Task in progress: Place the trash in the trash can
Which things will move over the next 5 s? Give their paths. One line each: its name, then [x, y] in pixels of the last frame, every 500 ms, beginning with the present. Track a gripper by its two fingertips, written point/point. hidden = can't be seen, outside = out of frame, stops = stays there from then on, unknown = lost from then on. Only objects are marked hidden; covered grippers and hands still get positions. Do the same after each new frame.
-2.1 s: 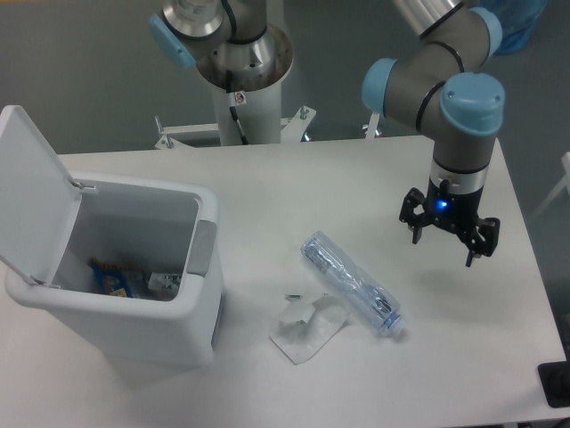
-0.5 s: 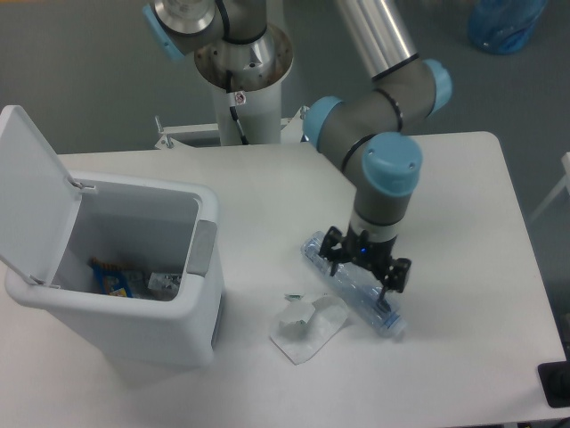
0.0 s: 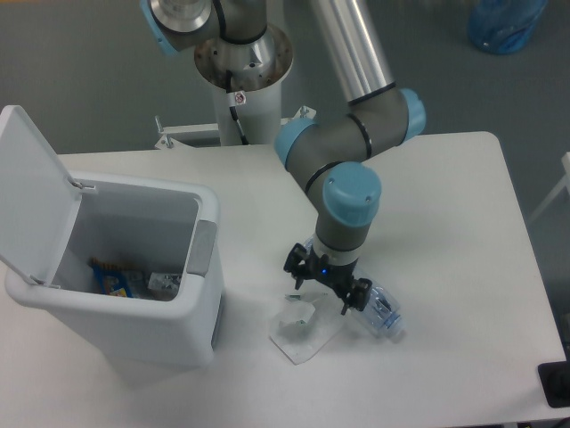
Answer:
crumpled white plastic wrapper: [308, 327] [306, 329] [313, 333] [321, 345] [332, 368] [286, 337] [198, 291] [134, 263] [136, 271] [154, 276] [154, 276]
gripper: [344, 310]/[301, 287] [325, 316]/[289, 296] [307, 311]/[307, 311] [314, 318]/[314, 318] [320, 346]/[320, 346] [280, 313]/[280, 313] [182, 260]/[182, 260] [115, 230]/[108, 227] [130, 228]/[64, 190] [226, 257]/[153, 228] [359, 309]/[292, 303]

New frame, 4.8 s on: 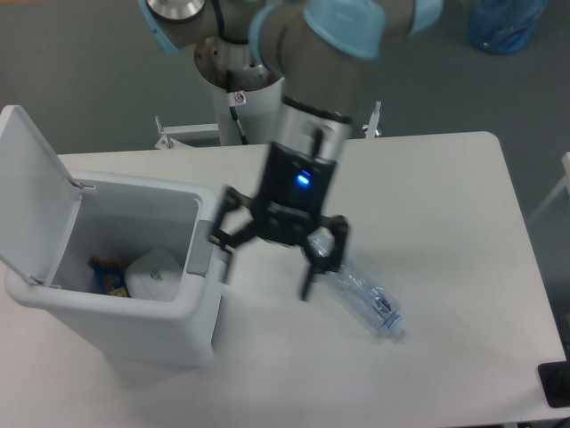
clear plastic bottle: [353, 284] [353, 284] [353, 284] [353, 284] [354, 284] [355, 284] [357, 284] [358, 288] [344, 297] [312, 298] [205, 265]
gripper: [299, 298]/[229, 282] [414, 303]/[354, 306] [411, 287]/[359, 298] [418, 292]/[371, 308] [396, 296]/[352, 312] [393, 294]/[350, 311] [384, 304]/[358, 314] [384, 311]/[369, 317] [382, 345]/[364, 349] [348, 346]/[323, 343] [209, 288]/[180, 273]

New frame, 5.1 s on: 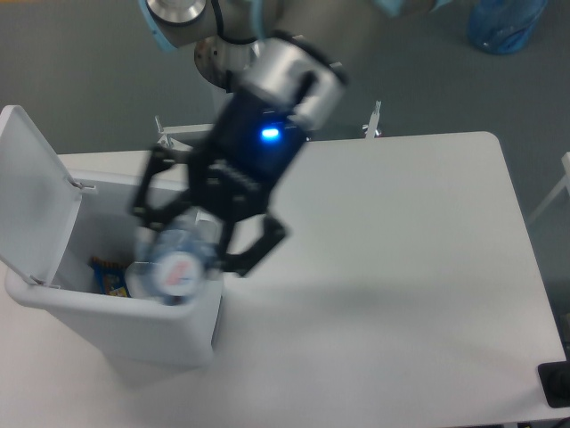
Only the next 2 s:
clear plastic bottle: [177, 255] [85, 250] [112, 259] [127, 247] [127, 247]
gripper: [171, 286]/[143, 270] [78, 284]/[55, 264] [101, 280]/[48, 225] [179, 271]/[120, 223] [393, 270]/[324, 244]

